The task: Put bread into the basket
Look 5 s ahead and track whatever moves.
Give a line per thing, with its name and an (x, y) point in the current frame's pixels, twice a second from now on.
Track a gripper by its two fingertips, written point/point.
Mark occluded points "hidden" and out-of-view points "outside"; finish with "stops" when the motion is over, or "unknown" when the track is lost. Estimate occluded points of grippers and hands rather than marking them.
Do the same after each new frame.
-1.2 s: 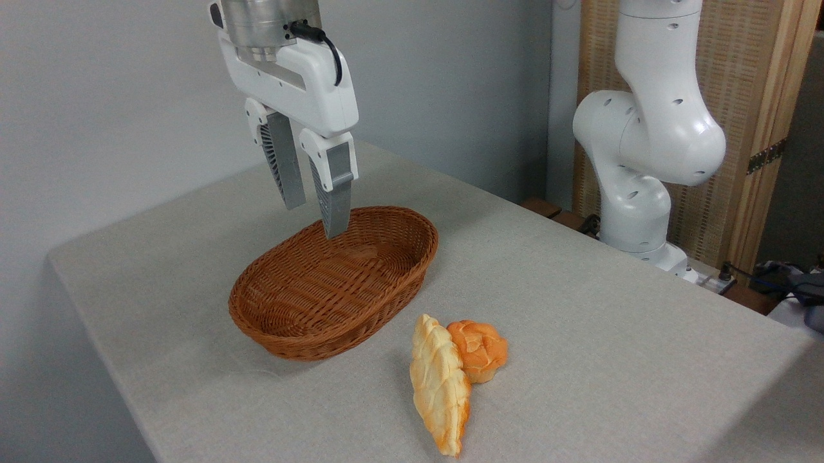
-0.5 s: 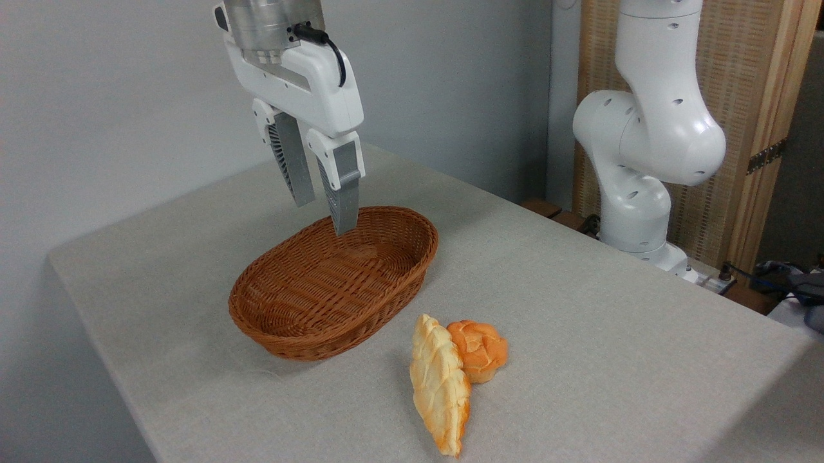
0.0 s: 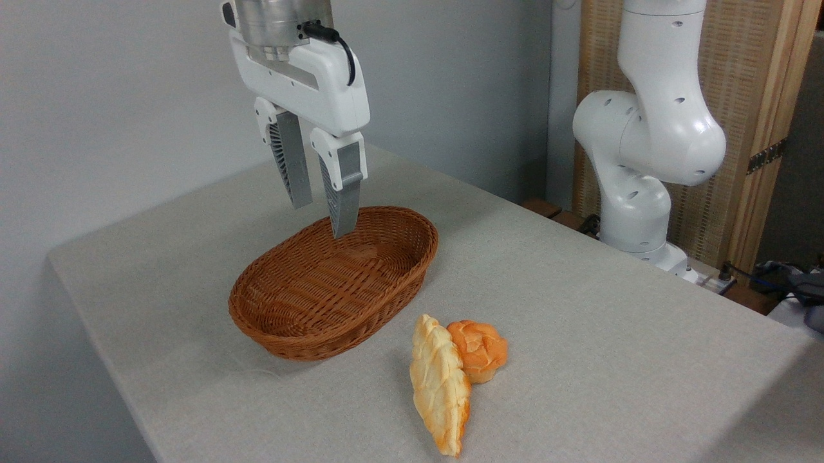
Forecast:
braided golden bread: (440, 383) (440, 383) (440, 383) (440, 383) (439, 383) (433, 380) (426, 376) (420, 374) (355, 295) (290, 216) (295, 247)
white gripper with grey fingers: (303, 206)/(344, 235) (319, 215)/(364, 244) (349, 256)/(402, 284) (397, 334)/(463, 357) (405, 367)/(476, 389) (400, 369)/(463, 390) (402, 369)/(449, 388) (409, 368)/(438, 382) (353, 291)/(377, 305) (296, 213)/(315, 228) (294, 224)/(319, 245)

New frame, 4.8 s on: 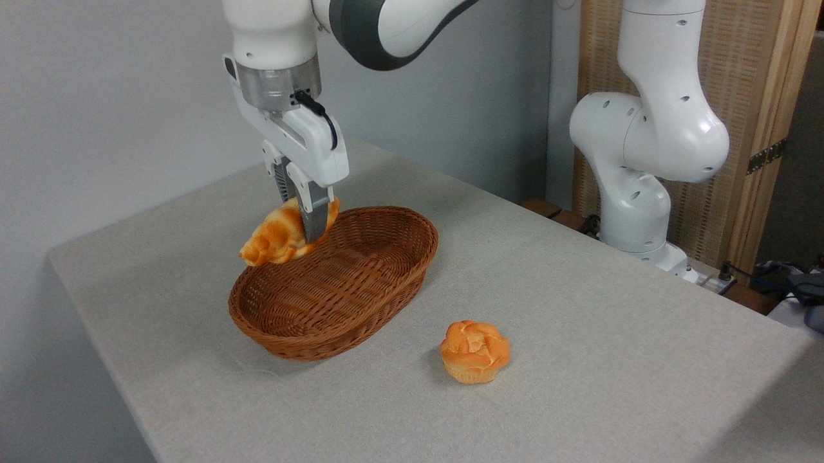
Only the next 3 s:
braided golden bread: (290, 233) (303, 269) (296, 284) stops
white gripper with grey fingers: (297, 226)/(315, 240) (290, 220)/(323, 251) (290, 203)/(330, 233) (293, 198)/(335, 228) (292, 197)/(335, 228) (290, 203)/(337, 233) (296, 208)/(344, 235)

